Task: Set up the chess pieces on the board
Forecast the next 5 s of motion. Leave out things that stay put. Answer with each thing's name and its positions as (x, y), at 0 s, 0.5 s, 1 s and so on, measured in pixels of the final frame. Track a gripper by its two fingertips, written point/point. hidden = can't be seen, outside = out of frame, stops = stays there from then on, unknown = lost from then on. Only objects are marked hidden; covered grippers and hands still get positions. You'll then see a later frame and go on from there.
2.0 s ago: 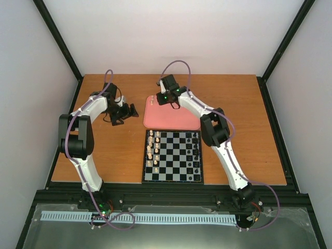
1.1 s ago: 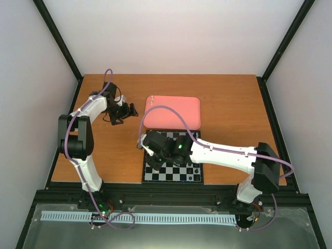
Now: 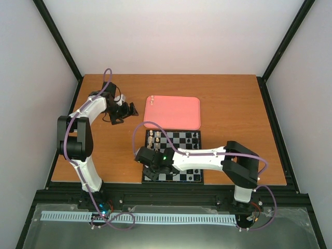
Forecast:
robot's right gripper: (149, 169)/(150, 168) (149, 169)/(150, 168) (148, 171)/(151, 167) (145, 169)/(151, 160) (151, 108)/(162, 103) (148, 98)/(156, 95) (148, 104)/(154, 102) (149, 102)/(155, 101) (149, 102)/(154, 101) stops

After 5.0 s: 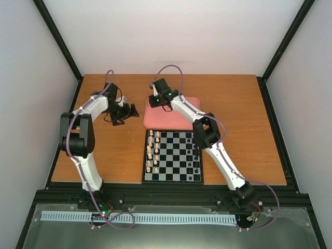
robot's right gripper: (150, 102)/(152, 102) (152, 102)/(153, 102) (156, 153)/(157, 152) (156, 176)/(156, 175) (155, 177)/(156, 176) (154, 175)/(155, 174) (153, 176)/(154, 175) (154, 177)/(155, 174) (153, 178)/(157, 172) (146, 157)/(153, 148) (147, 94)/(153, 91)

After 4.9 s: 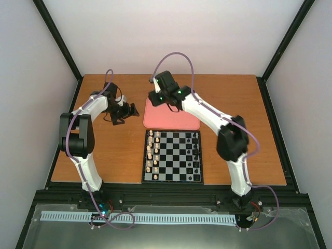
robot's right gripper: (149, 98)/(156, 95) (149, 96)/(155, 95) (148, 97)/(152, 96) (149, 97)/(151, 96) (151, 96)/(151, 96) (149, 84)/(150, 83) (150, 94)/(155, 92) (150, 99)/(156, 96) (150, 100)/(155, 98) (149, 98)/(153, 96) (149, 97)/(152, 95)

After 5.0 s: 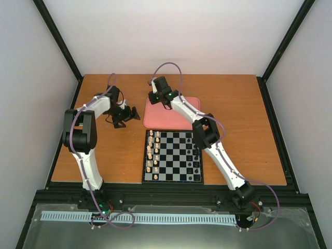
robot's right gripper: (149, 97)/(152, 96) (150, 96)/(151, 96) (149, 94)/(150, 94) (148, 120)/(149, 119) (142, 150)/(143, 148) (145, 168)/(146, 167) (142, 172)/(143, 171) (144, 175)/(145, 173) (145, 175)/(146, 174) (145, 175)/(146, 173) (145, 176)/(148, 172)

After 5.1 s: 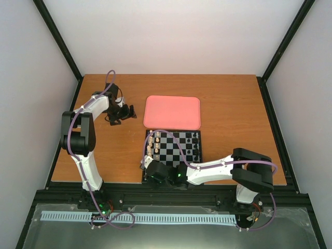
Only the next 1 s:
robot's right gripper: (145, 176)/(149, 172) (141, 174)/(155, 158) (174, 124)/(194, 120)

